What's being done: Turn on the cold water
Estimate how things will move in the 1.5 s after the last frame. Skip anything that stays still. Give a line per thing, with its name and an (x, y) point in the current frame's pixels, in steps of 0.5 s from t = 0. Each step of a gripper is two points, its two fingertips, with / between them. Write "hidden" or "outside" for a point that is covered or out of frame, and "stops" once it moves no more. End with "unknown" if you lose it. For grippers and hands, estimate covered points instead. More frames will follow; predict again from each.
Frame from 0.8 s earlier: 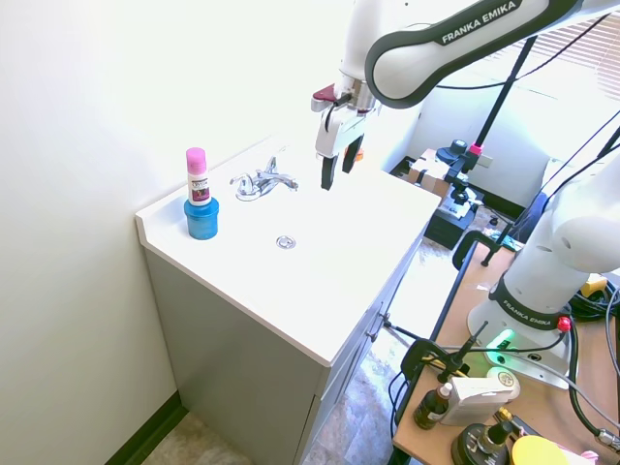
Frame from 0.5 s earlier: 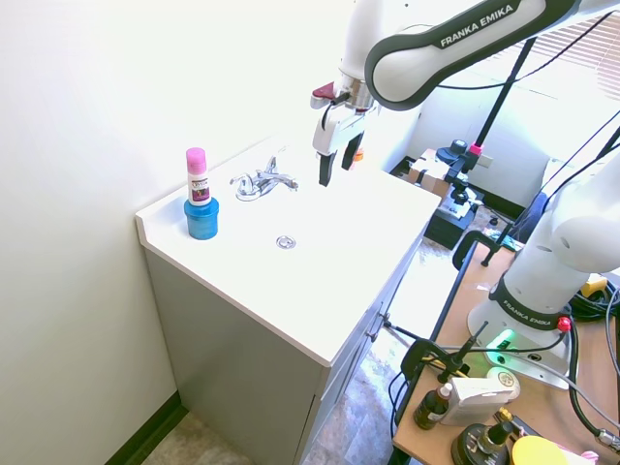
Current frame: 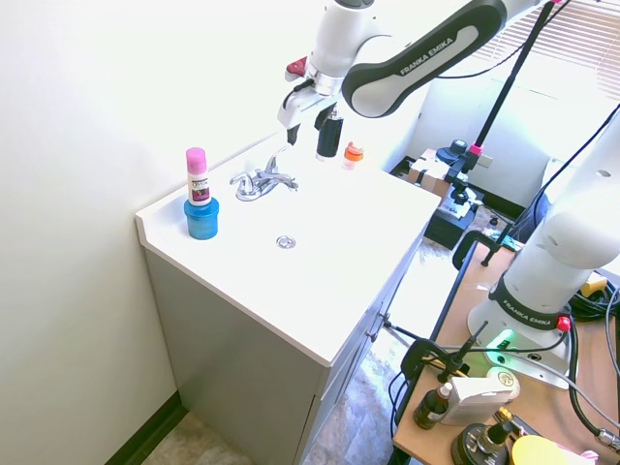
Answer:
robot gripper: (292, 144)/(318, 130) (274, 146)/(299, 129) (276, 148)/(300, 130) (281, 154)/(303, 135)

